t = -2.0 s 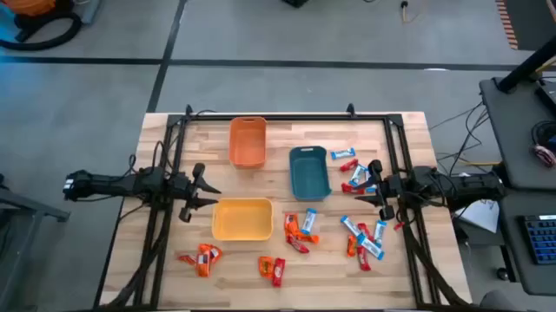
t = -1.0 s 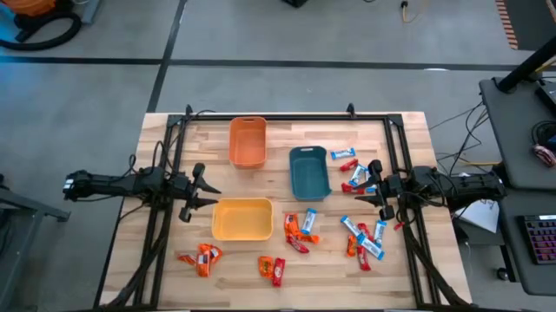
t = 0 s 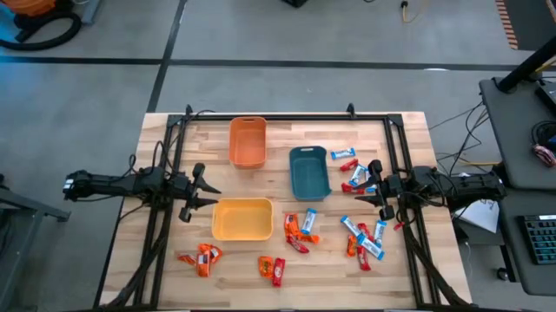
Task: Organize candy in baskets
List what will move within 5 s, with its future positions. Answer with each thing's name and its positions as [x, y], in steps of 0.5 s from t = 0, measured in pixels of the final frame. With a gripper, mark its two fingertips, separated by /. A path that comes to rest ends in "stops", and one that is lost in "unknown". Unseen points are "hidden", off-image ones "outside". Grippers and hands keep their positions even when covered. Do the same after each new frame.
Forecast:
robot's left gripper: [221, 194]/[219, 201] [204, 181]/[200, 188] [203, 168]/[199, 174] [217, 176]/[213, 180] [245, 191]/[243, 197] [265, 239]/[263, 247] [281, 269]/[279, 278] stops
robot's right gripper: [353, 199]/[351, 192] [351, 183]/[351, 177] [351, 180]/[351, 176] [352, 180]/[351, 176] [352, 185]/[350, 181] [354, 186]/[353, 182] [355, 185]/[354, 181] [354, 190]/[355, 185] [358, 197]/[359, 193] stops

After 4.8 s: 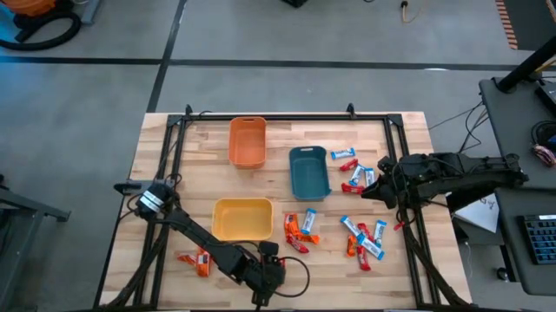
red candy bar: [278, 272] [278, 272] [279, 272] [280, 271] [272, 242] [257, 194] [242, 146] [250, 148] [257, 151] stops
robot's left gripper: [280, 270]/[278, 281] [281, 271]/[279, 281] [280, 276]/[280, 277] [283, 276]/[283, 276] [279, 250]/[279, 250] [260, 176]/[260, 176] [245, 138]/[245, 138] [250, 139]/[251, 140] [250, 140]/[254, 144] [265, 171]/[266, 178] [256, 174]/[258, 180]
robot's right gripper: [358, 198]/[360, 195] [358, 198]/[360, 195] [358, 198]/[360, 195] [358, 198]/[360, 195] [356, 194]/[357, 190] [348, 182]/[350, 178] [344, 181]/[347, 176] [340, 184]/[343, 179] [341, 205]/[344, 202] [358, 221]/[362, 217] [349, 226]/[357, 220]

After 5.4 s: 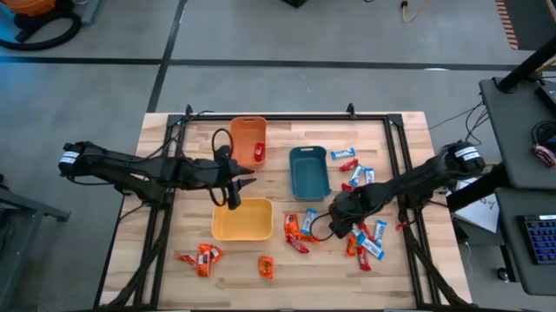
blue candy bar: [351, 227] [350, 227] [340, 216] [315, 180] hidden [303, 169] stops
robot's left gripper: [254, 173]/[256, 179] [256, 174]/[257, 180] [256, 174]/[257, 180] [253, 182]/[254, 188] [246, 191]/[248, 196] [241, 195]/[243, 200] [223, 221]/[226, 225] [197, 252]/[202, 255] [194, 258]/[202, 262] stops
robot's right gripper: [344, 226]/[351, 220] [343, 226]/[345, 224] [328, 218]/[329, 216] [308, 166]/[310, 164] [305, 161]/[307, 158] [303, 165]/[307, 158] [303, 172]/[306, 166] [304, 173]/[307, 166] [303, 177]/[306, 170] stops

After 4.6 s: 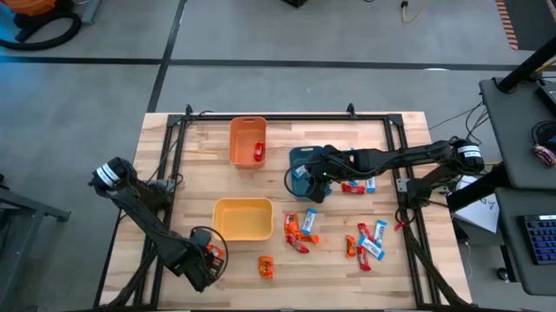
orange wrapped candy: hidden hidden hidden [222, 257] [231, 244] hidden hidden hidden hidden hidden [244, 211]
robot's left gripper: [195, 256]/[206, 261] [199, 258]/[205, 261] [199, 269]/[199, 270] [208, 262]/[208, 262] [234, 235]/[234, 235] [239, 222]/[239, 222] [238, 212]/[238, 212] [236, 208]/[236, 208] [236, 211]/[236, 211] [232, 209]/[231, 212] [237, 207]/[235, 214]
robot's right gripper: [306, 178]/[309, 171] [306, 178]/[309, 171] [306, 178]/[309, 171] [307, 189]/[309, 181] [310, 206]/[311, 197] [313, 206]/[313, 197] [313, 183]/[314, 175] [318, 141]/[320, 134] [317, 114]/[321, 109] [318, 121]/[321, 116] [319, 147]/[322, 142]

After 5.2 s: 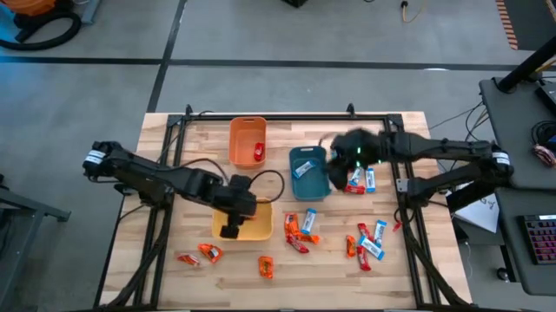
red candy bar: [353, 189] [353, 189] [353, 189] hidden hidden hidden hidden [348, 185] [319, 166] [286, 157] [265, 147]
robot's left gripper: [253, 212]/[251, 219] [264, 204]/[264, 212] [250, 192]/[250, 199] [250, 183]/[251, 190] [249, 183]/[251, 190] [249, 183]/[251, 190] [250, 183]/[251, 190] [250, 183]/[251, 190] [249, 181]/[251, 188] [244, 177]/[246, 184] [236, 180]/[238, 186]
robot's right gripper: [323, 174]/[326, 169] [352, 208]/[356, 204] [353, 204]/[356, 196] [347, 202]/[351, 191] [351, 195]/[353, 184] [352, 192]/[356, 183] [353, 191]/[354, 189] [348, 187]/[348, 186] [317, 169]/[317, 169] [284, 158]/[284, 157] [265, 148]/[265, 147]

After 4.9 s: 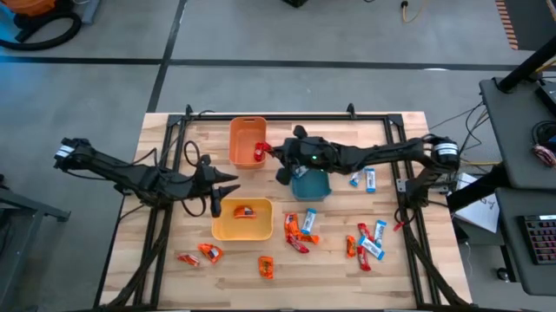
red candy bar: [268, 148] [255, 143] [249, 144] [245, 152] stops
robot's left gripper: [238, 178]/[240, 185] [231, 186]/[232, 192] [228, 184]/[229, 191] [228, 185]/[229, 191] [228, 196]/[229, 202] [206, 247]/[204, 253] [203, 261]/[203, 269] [203, 245]/[202, 258] [203, 240]/[202, 252] [203, 241]/[203, 250] [202, 244]/[202, 247]
robot's right gripper: [268, 149]/[268, 149] [255, 144]/[255, 143] [248, 145]/[248, 145] [248, 150]/[251, 143] [258, 156]/[261, 147] [286, 193]/[287, 185] [301, 235]/[301, 226] [312, 252]/[312, 242] stops

